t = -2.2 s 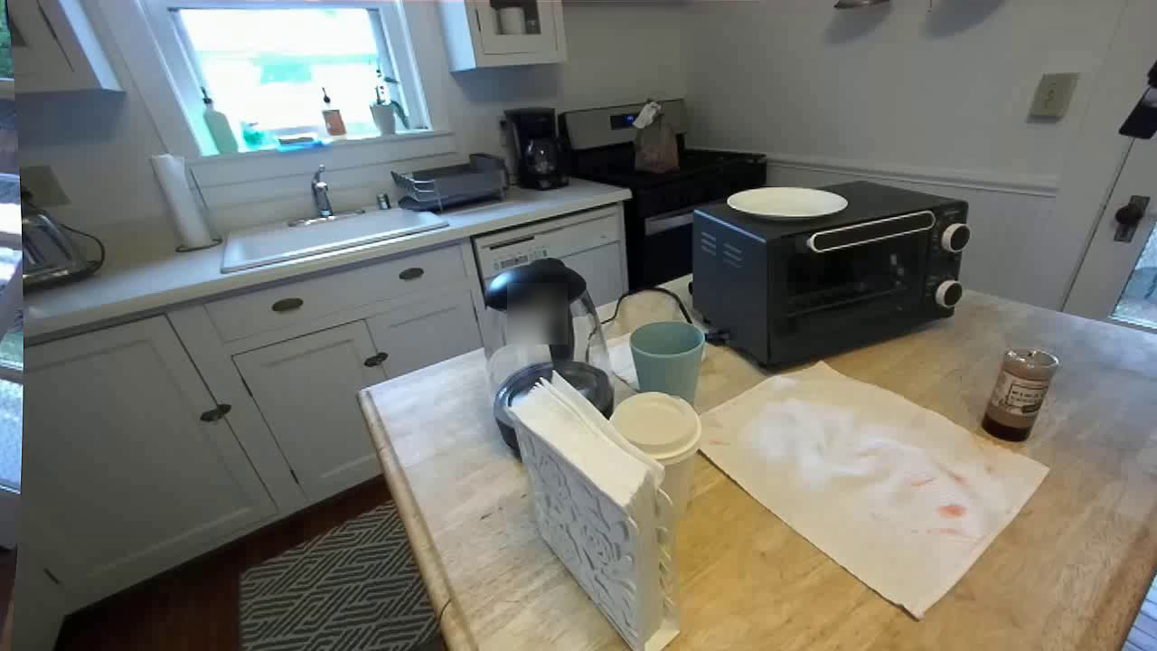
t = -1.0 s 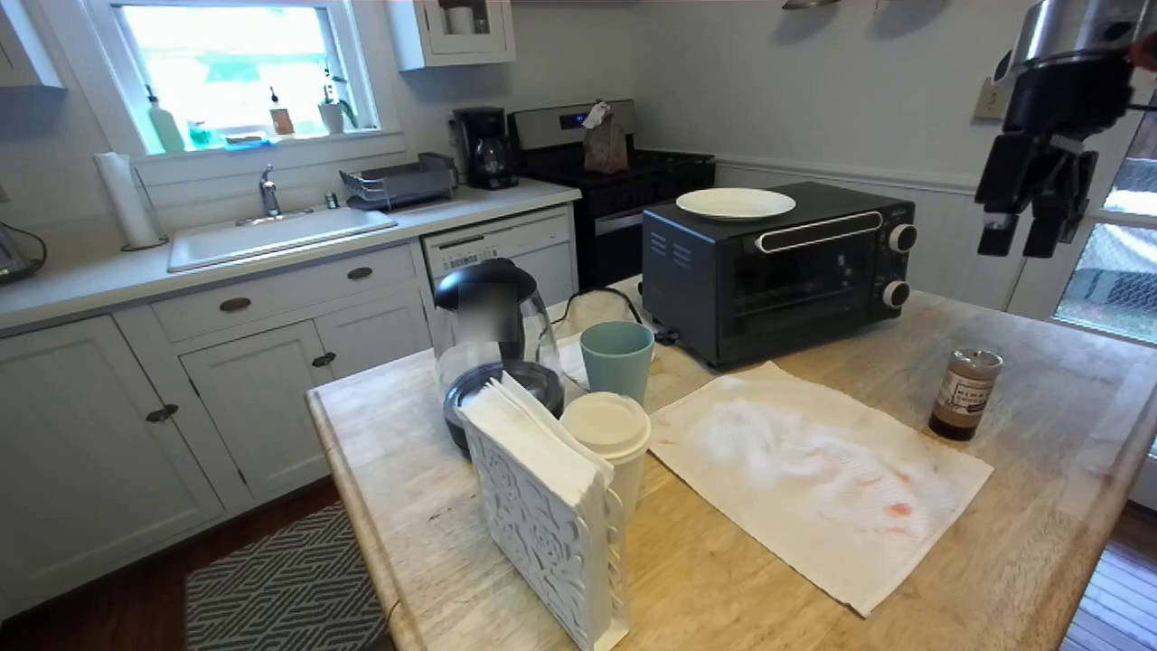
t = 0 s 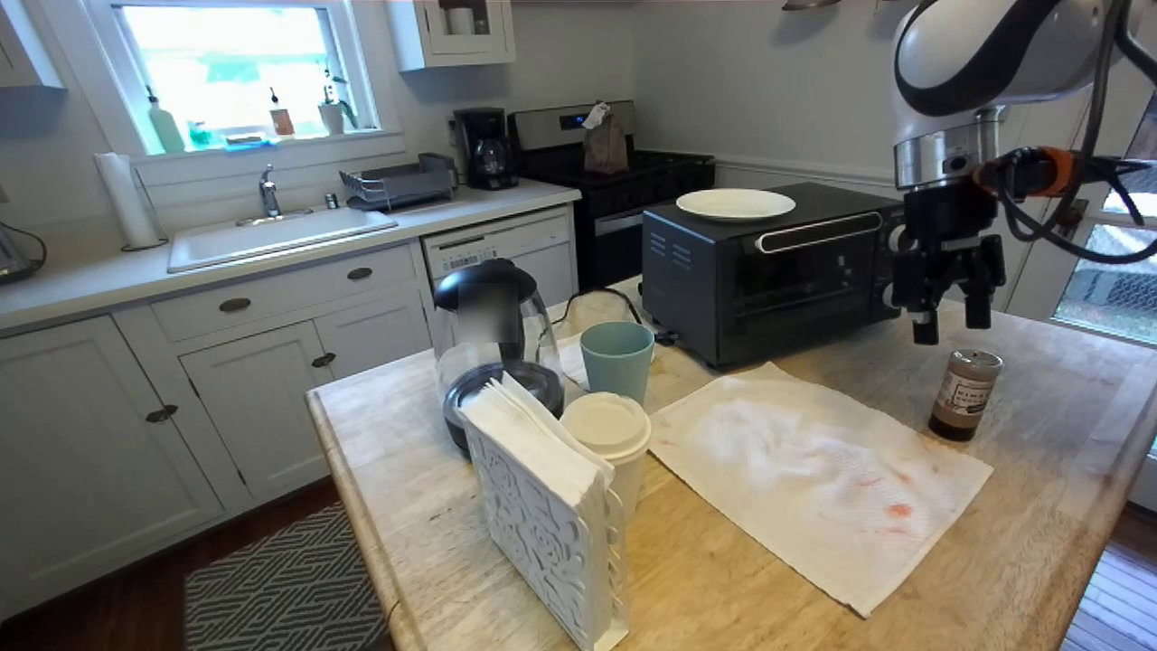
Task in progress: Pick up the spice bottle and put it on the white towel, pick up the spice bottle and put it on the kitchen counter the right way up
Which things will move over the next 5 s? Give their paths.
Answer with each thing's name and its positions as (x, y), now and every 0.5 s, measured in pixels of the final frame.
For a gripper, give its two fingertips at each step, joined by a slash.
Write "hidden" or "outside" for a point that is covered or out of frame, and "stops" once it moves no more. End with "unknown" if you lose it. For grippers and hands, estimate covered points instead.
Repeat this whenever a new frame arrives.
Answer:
spice bottle with black cap: (965, 394) (965, 394) (965, 394) (968, 393) (959, 390) (924, 375) (882, 362) (851, 366) (844, 376) stops
gripper: (978, 327)/(930, 343) (980, 340)/(939, 365) (989, 361)/(951, 387) (993, 375)/(966, 393) (986, 381)/(961, 393) (960, 368)/(923, 375) (890, 355)/(851, 355) (874, 371)/(832, 369) (889, 360)/(810, 355) (891, 353)/(809, 348) (882, 349)/(806, 345)

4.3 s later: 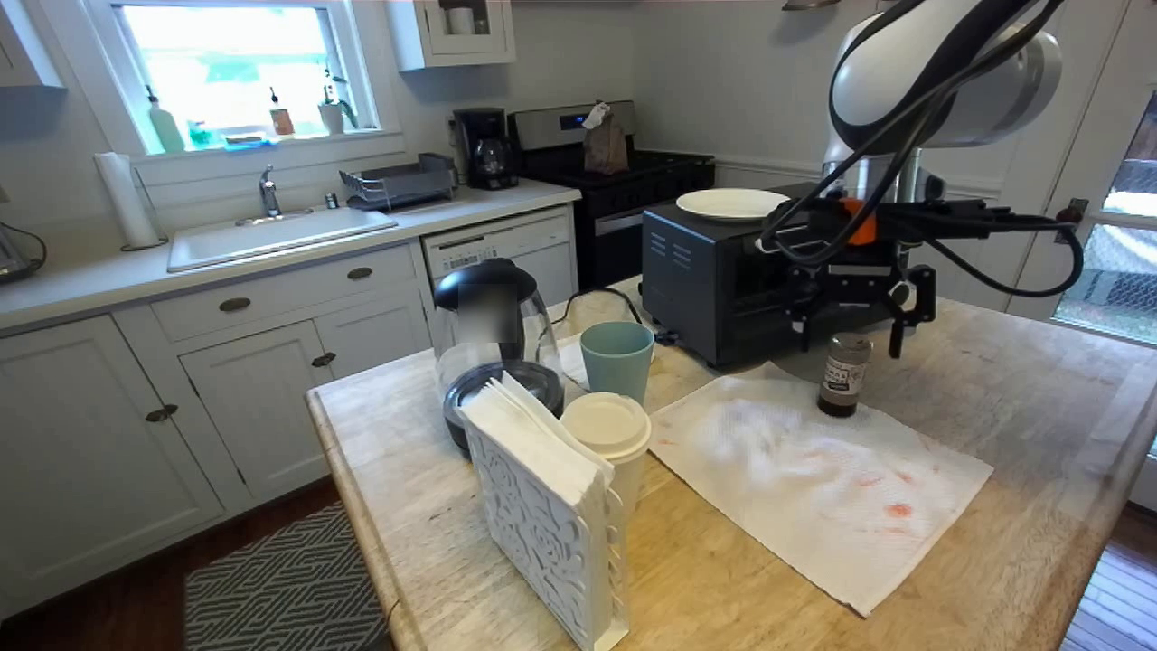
spice bottle with black cap: (844, 376) (844, 376) (844, 376) (846, 378) (833, 369) (828, 369) (824, 378) (812, 416) stops
gripper: (890, 355)/(809, 351) (882, 348)/(803, 342) (874, 366)/(818, 365) (867, 379)/(828, 378) (851, 373)/(813, 368) (845, 373)/(807, 368) (856, 383)/(796, 376) (869, 382)/(790, 373) (870, 381)/(791, 372) (871, 384)/(793, 376) (853, 401)/(791, 395)

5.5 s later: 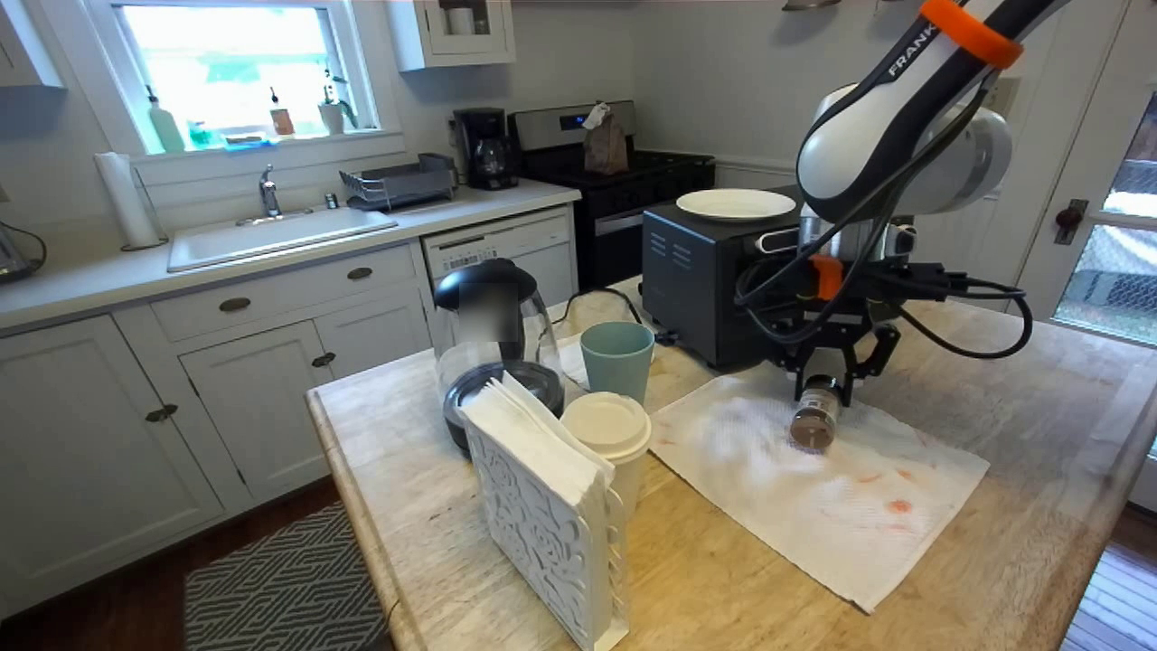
spice bottle with black cap: (817, 414) (831, 378) (844, 343) (864, 342) (885, 346) (904, 347) (914, 338) (918, 335) (926, 333) (933, 333) (936, 332)
gripper: (843, 403)/(801, 398) (858, 369)/(816, 361) (872, 328)/(832, 320) (917, 336)/(874, 330) (929, 330)/(886, 325) (933, 328)/(893, 323) (952, 314)/(912, 311) (950, 312)/(911, 308) (955, 304)/(916, 302) stops

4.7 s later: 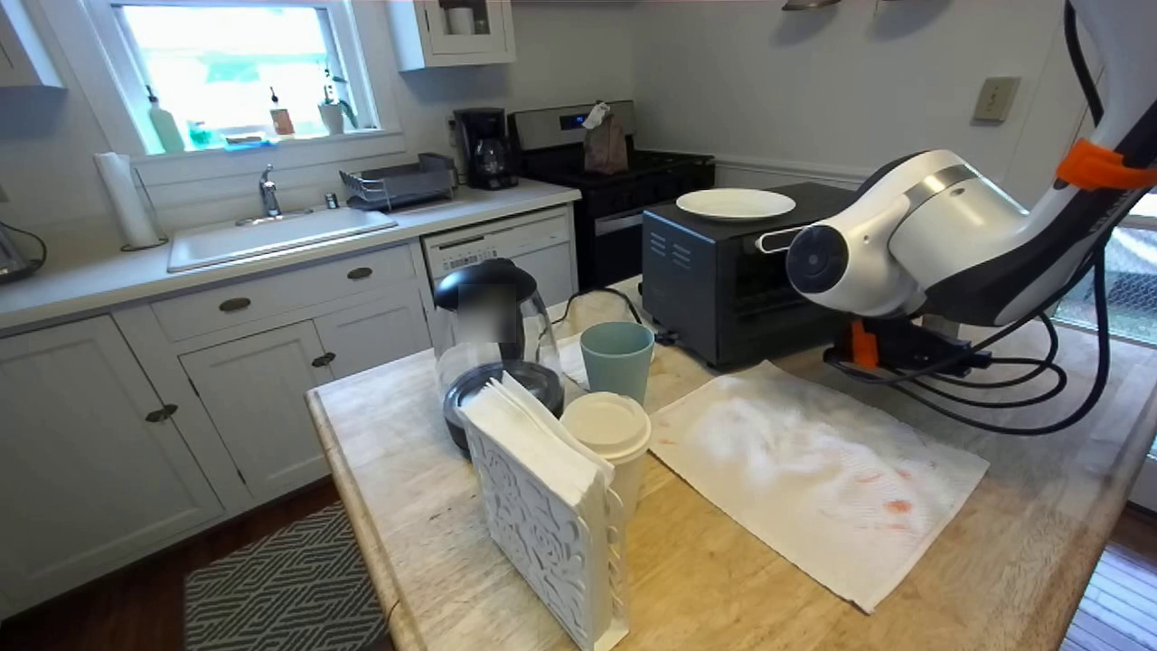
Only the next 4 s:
gripper: (959, 302)/(921, 301) (962, 302)/(919, 301) (969, 306)/(898, 308) (977, 301)/(904, 308) (984, 296)/(908, 305) (981, 295)/(904, 302) (989, 297)/(910, 300) (1002, 273)/(923, 275) (1021, 259)/(943, 258)

